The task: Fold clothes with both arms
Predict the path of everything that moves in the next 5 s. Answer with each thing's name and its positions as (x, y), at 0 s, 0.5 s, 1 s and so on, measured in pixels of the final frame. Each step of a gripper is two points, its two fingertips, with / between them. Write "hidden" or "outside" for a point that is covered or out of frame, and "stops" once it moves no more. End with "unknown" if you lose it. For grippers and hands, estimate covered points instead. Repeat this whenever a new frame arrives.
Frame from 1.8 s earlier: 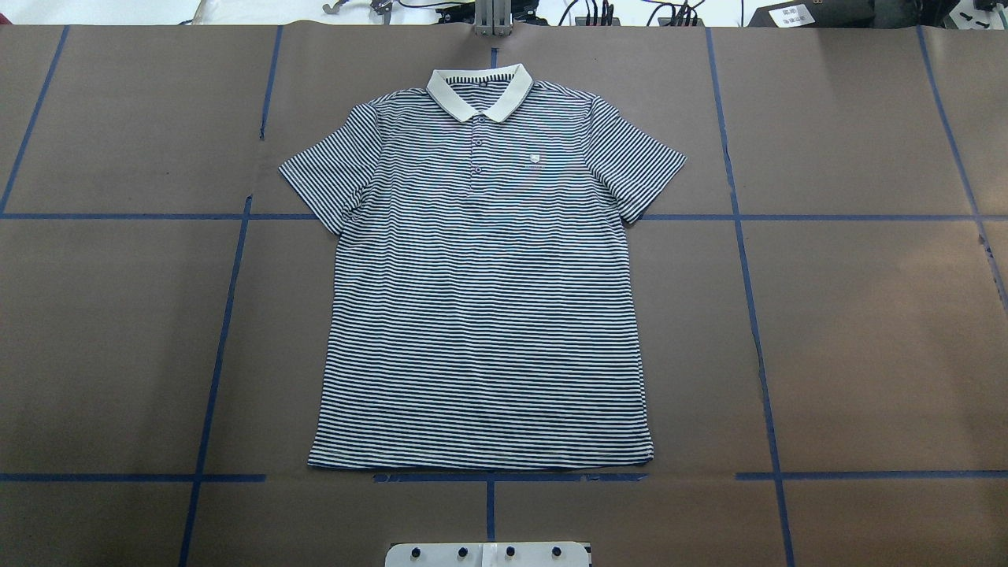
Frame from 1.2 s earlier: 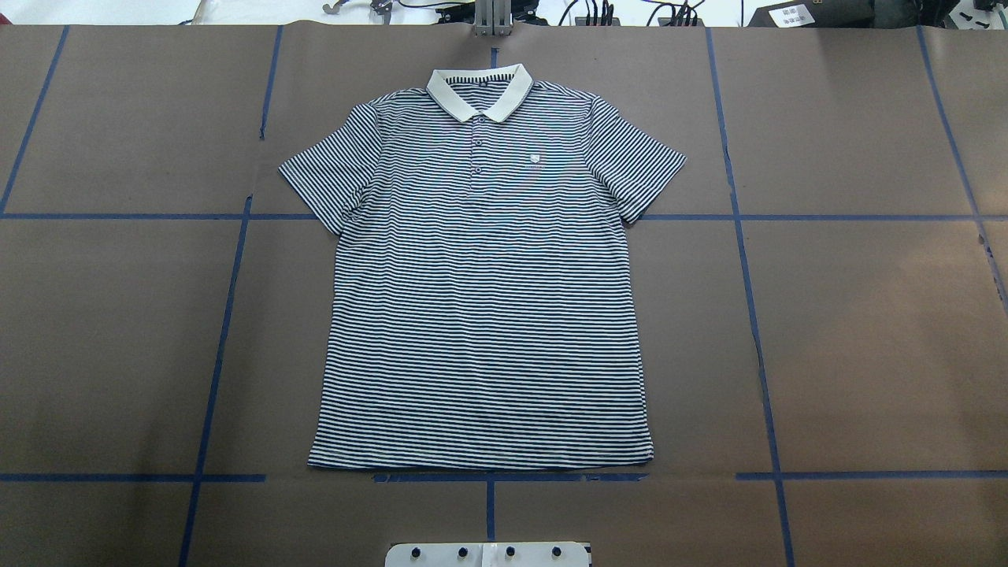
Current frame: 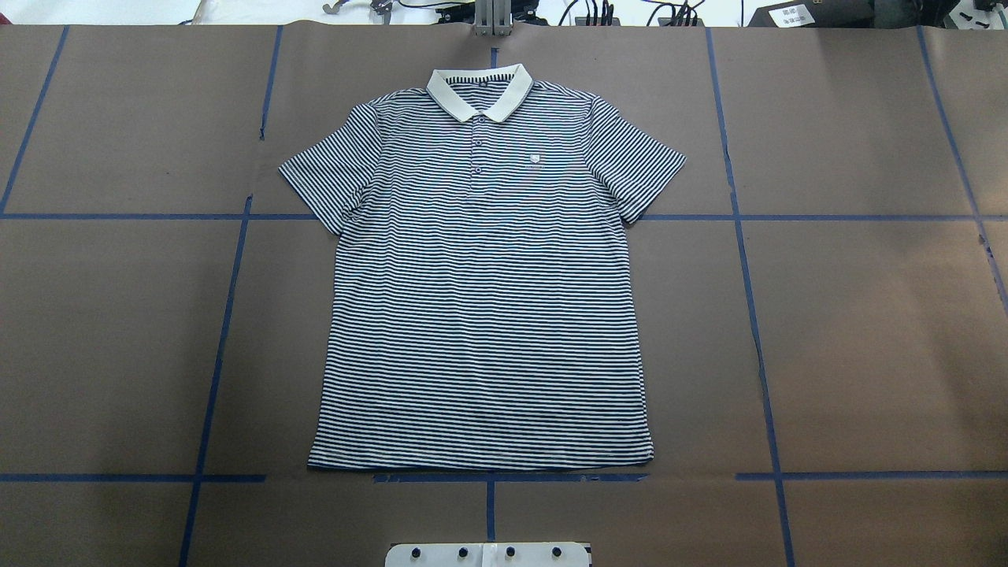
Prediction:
robot's right gripper: outside (902, 112)/(957, 115) (732, 125)/(773, 133) (686, 145)/(715, 151) (676, 151)/(704, 156) (674, 161)/(702, 166) (667, 160)/(694, 164) (665, 159)/(691, 163) (669, 161)/(691, 164) (675, 157)/(675, 157) (640, 134)/(640, 134)

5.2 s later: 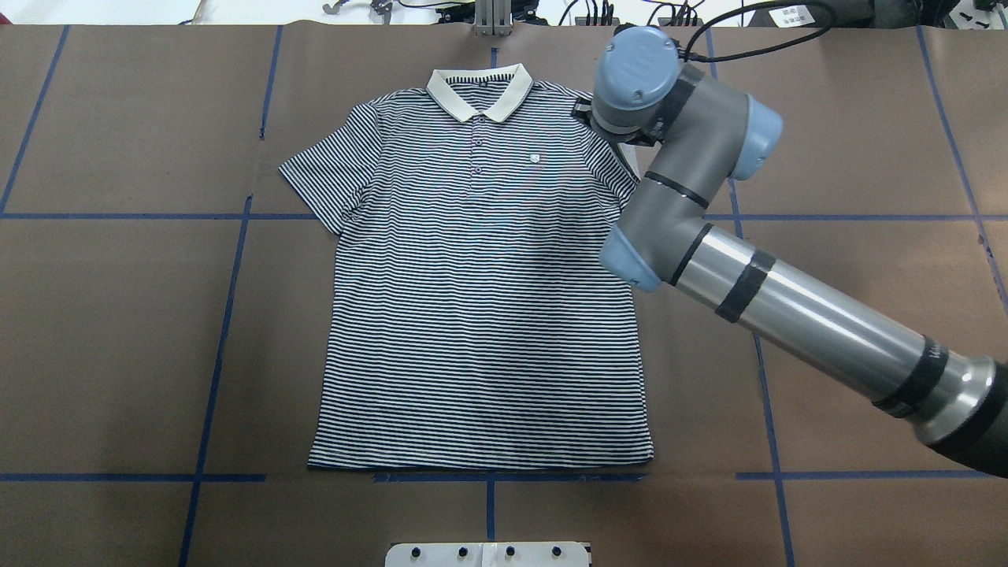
robot's left gripper: outside outside outside outside/(26, 78) (133, 88)/(181, 107) (232, 115)/(262, 116) (260, 139)/(290, 140) (273, 158)/(301, 159) (277, 165)/(302, 166) (283, 166)/(300, 166) (311, 151)/(312, 151)
robot's right gripper: (609, 136)/(610, 136) (542, 148)/(542, 148) (523, 150)/(533, 155) (533, 112)/(586, 122) (672, 95)/(734, 94) (794, 111)/(850, 105) (811, 117)/(866, 112) stops

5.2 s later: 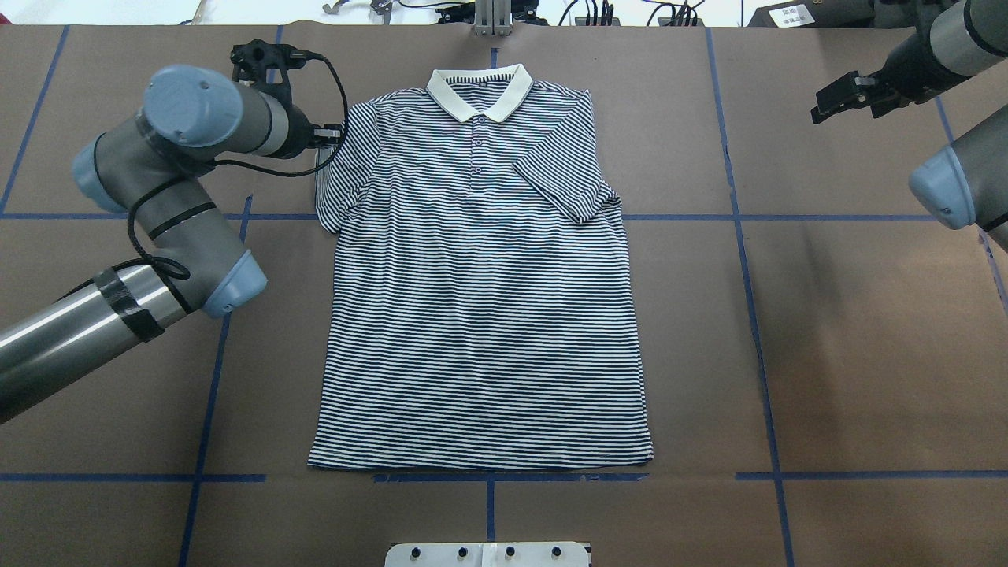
robot's left gripper: (329, 145)/(330, 145) (417, 154)/(418, 154) (417, 153)/(431, 153) (386, 161)/(440, 169) (361, 228)/(419, 239) (350, 341)/(409, 344) (314, 413)/(364, 410) (298, 436)/(344, 434) (305, 450)/(344, 448) stops
robot's right gripper: (815, 118)/(870, 112) (813, 115)/(869, 110) (805, 111)/(861, 107) (743, 124)/(802, 134) (680, 237)/(742, 259) (649, 358)/(707, 384) (640, 386)/(697, 412) (642, 391)/(699, 416) stops

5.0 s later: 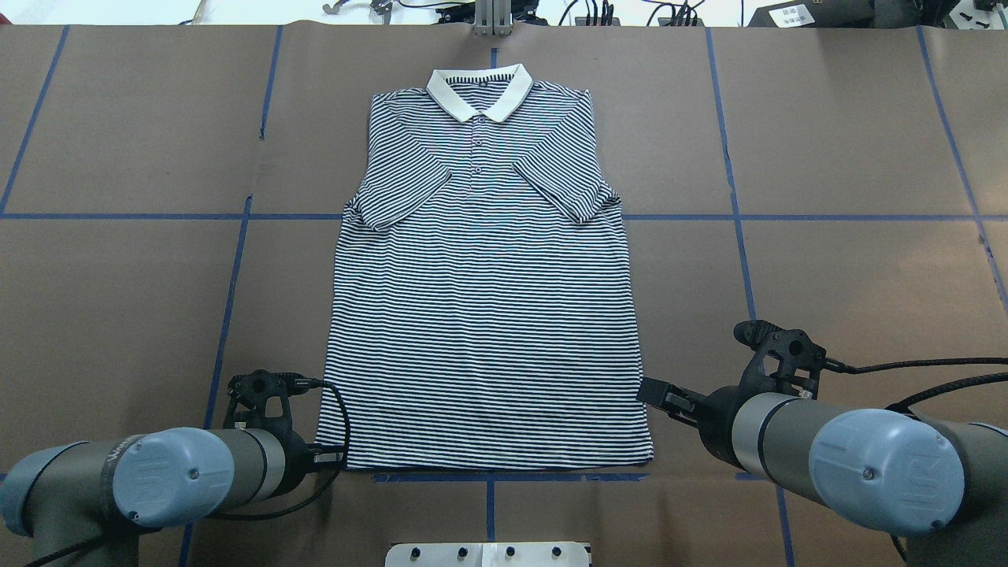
striped polo shirt: (482, 282) (482, 282) (482, 282) (482, 282) (482, 282) (482, 282) (482, 282) (482, 282) (482, 282) (484, 296) (487, 333)
robot's left gripper: (312, 454)/(339, 453) (328, 453)/(329, 453) (336, 451)/(337, 451) (343, 440)/(343, 440) (345, 428)/(345, 428) (345, 427)/(346, 427) (346, 427)/(346, 427) (344, 427)/(345, 427) (344, 426)/(345, 426) (329, 434)/(330, 434) (281, 481)/(282, 481)
robot's right gripper: (646, 393)/(703, 418) (646, 397)/(701, 421) (649, 424)/(694, 444) (643, 436)/(681, 451) (642, 431)/(675, 443) (628, 430)/(660, 441) (629, 437)/(660, 448) (632, 440)/(656, 448) (643, 442)/(644, 442) (649, 438)/(650, 438) (695, 470)/(696, 471)

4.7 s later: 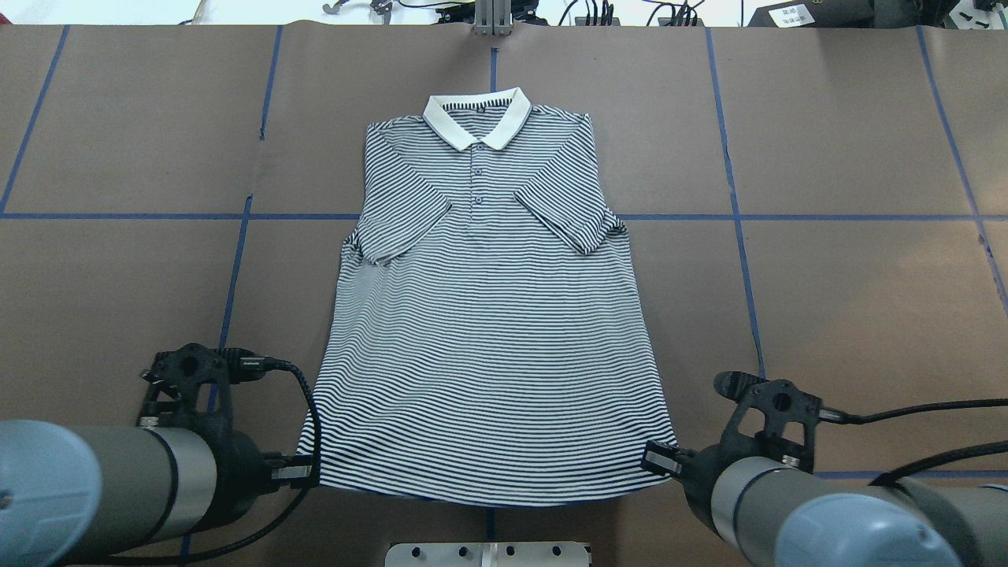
striped polo shirt: (485, 312) (488, 351) (488, 285) (485, 266) (482, 253) stops
robot's left gripper: (304, 462)/(305, 462) (280, 466)/(281, 466) (281, 285)/(282, 286) (301, 172)/(301, 172) (333, 137)/(334, 137) (332, 138)/(334, 138) (305, 140)/(341, 150) (278, 192)/(334, 206) (299, 277)/(339, 279) (326, 314)/(353, 313) (332, 323)/(354, 322)
robot's right gripper: (671, 453)/(672, 453) (701, 459)/(702, 459) (707, 326)/(708, 326) (651, 204)/(652, 205) (621, 154)/(621, 155) (621, 153)/(622, 153) (618, 141)/(648, 147) (642, 123)/(699, 124) (648, 125)/(705, 126) stops

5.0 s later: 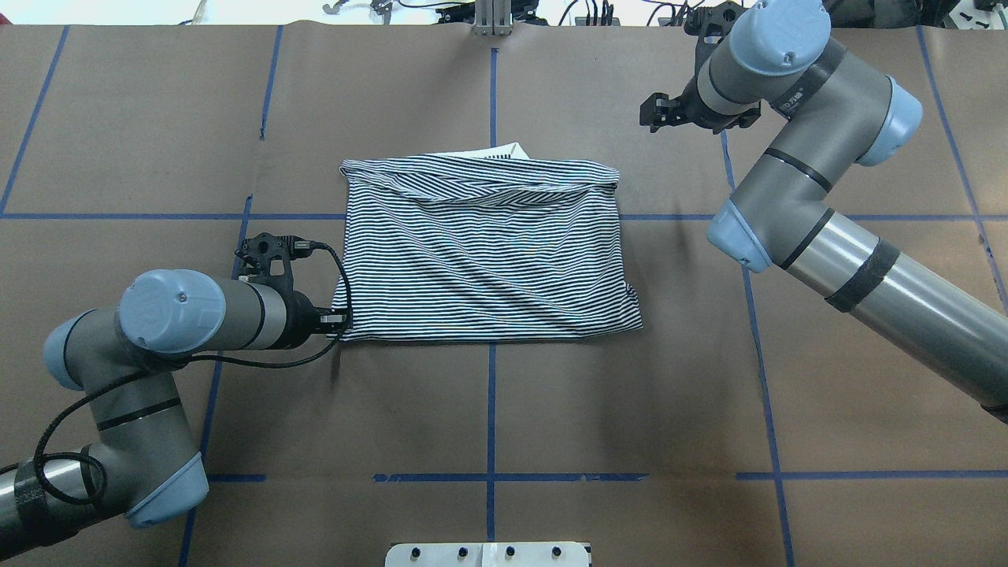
striped polo shirt: (482, 247) (478, 249) (445, 246) (413, 214) (390, 193) stops
robot's left gripper: (332, 323)/(354, 322) (333, 323)/(334, 323) (280, 259)/(281, 259) (277, 144)/(278, 144) (261, 84)/(264, 85) (238, 73)/(284, 90) stops
robot's right gripper: (654, 127)/(711, 128) (656, 129)/(713, 130) (657, 129)/(714, 131) (653, 128)/(710, 133) (643, 132)/(699, 141) (572, 141)/(623, 160) (485, 142)/(524, 164) (472, 151)/(509, 173) (473, 161)/(504, 180) (480, 166)/(501, 179) (489, 171)/(493, 173)

